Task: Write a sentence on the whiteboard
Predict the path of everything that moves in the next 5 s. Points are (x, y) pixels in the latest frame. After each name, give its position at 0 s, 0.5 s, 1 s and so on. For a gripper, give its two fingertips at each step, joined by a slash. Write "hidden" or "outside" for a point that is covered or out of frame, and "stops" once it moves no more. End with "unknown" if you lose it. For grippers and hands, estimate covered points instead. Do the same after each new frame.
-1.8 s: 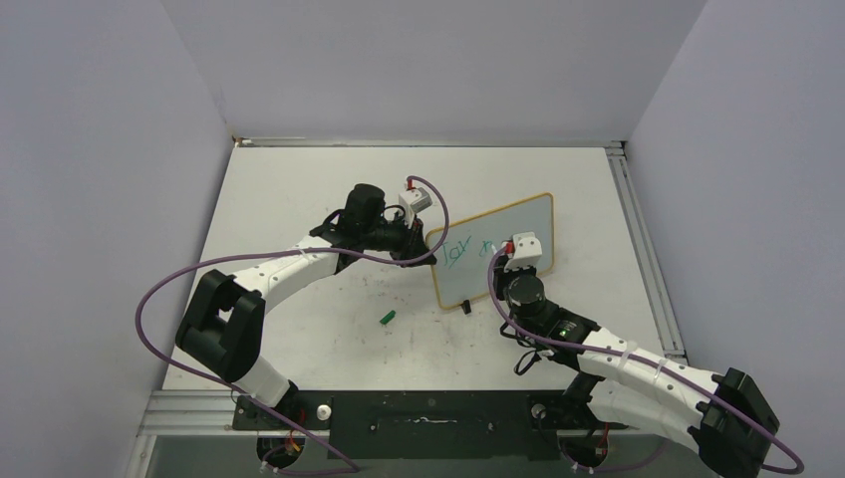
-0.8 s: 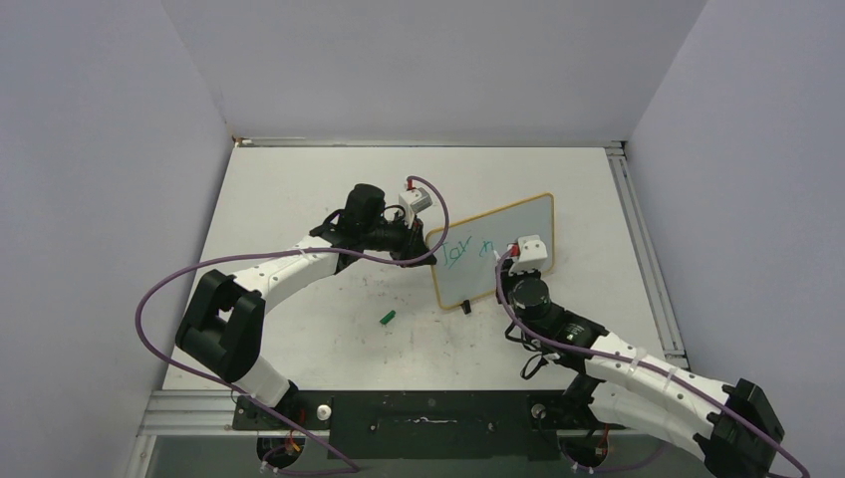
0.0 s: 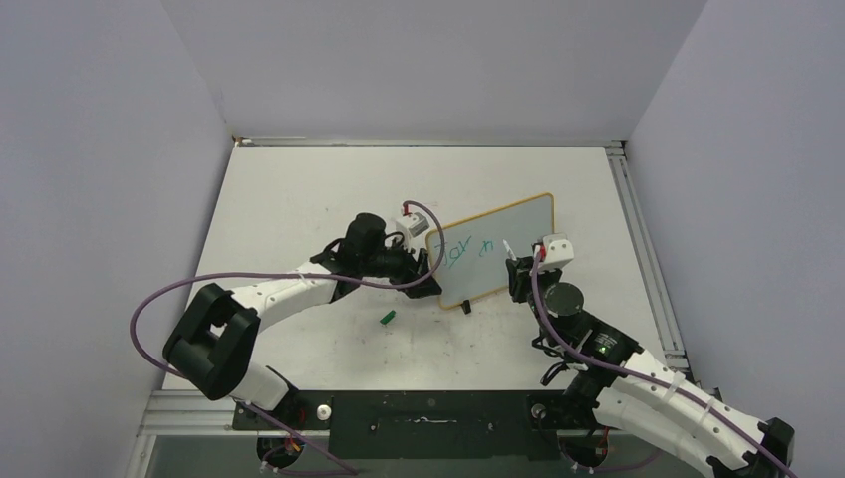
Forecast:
yellow-framed whiteboard: (494, 251) (494, 251) (494, 252) (480, 257) stops
white marker pen: (514, 261) (512, 263) (510, 263) (504, 266) (501, 269) (496, 287) (494, 300) (492, 301) (489, 302) stops
robot's left gripper: (428, 277)/(442, 289) (437, 279)/(451, 289) (444, 287)/(446, 288) (432, 294)/(433, 296) stops
robot's right gripper: (510, 259)/(516, 258) (510, 261)/(516, 260) (506, 261)/(512, 259) (501, 264)/(507, 262) (495, 267)/(501, 266) (489, 285)/(495, 283) (488, 299)/(493, 297) (485, 298)/(490, 296) (482, 297)/(487, 295) (480, 298)/(485, 296) (477, 302)/(483, 300)

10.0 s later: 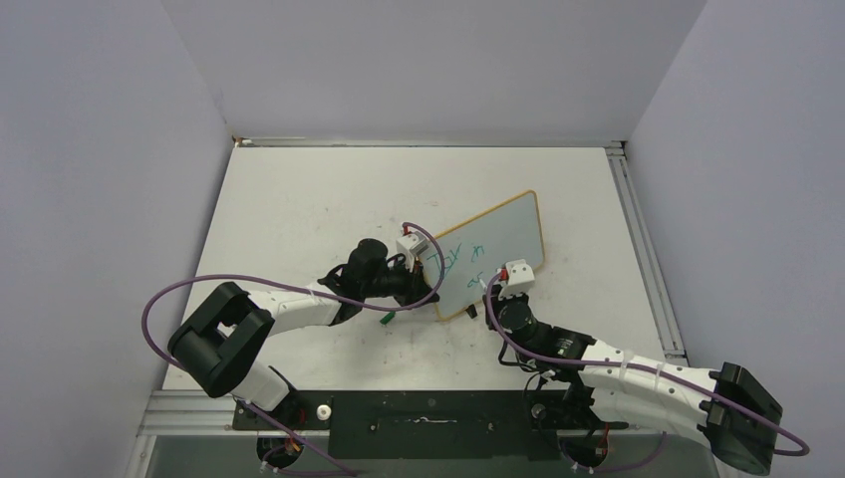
robot's right gripper: (486, 296)/(492, 294) (491, 293)/(496, 292) (492, 279)/(498, 278) (490, 278)/(496, 277) (490, 284)/(496, 283) (489, 293)/(495, 292) (490, 298)/(496, 297) (491, 296)/(497, 296) (491, 294)/(497, 293) (492, 291)/(497, 290) (495, 288)/(500, 287)

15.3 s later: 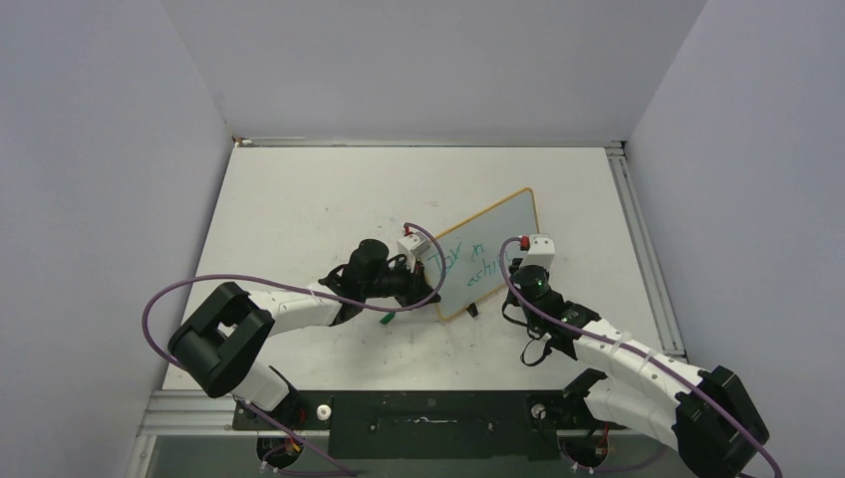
white marker pen: (515, 271) (516, 260) (520, 266) (521, 267) (522, 265) (523, 265) (524, 266) (525, 267) (526, 268) (529, 274) (539, 273)
robot's right gripper: (513, 278)/(519, 278) (512, 265)/(518, 265) (513, 273)/(519, 273) (516, 275)/(521, 275) (517, 270)/(523, 271) (517, 267)/(523, 267) (514, 273)/(520, 273) (517, 275)/(522, 276) (518, 276)/(524, 276) (522, 276)/(528, 276) (534, 271)/(539, 272)

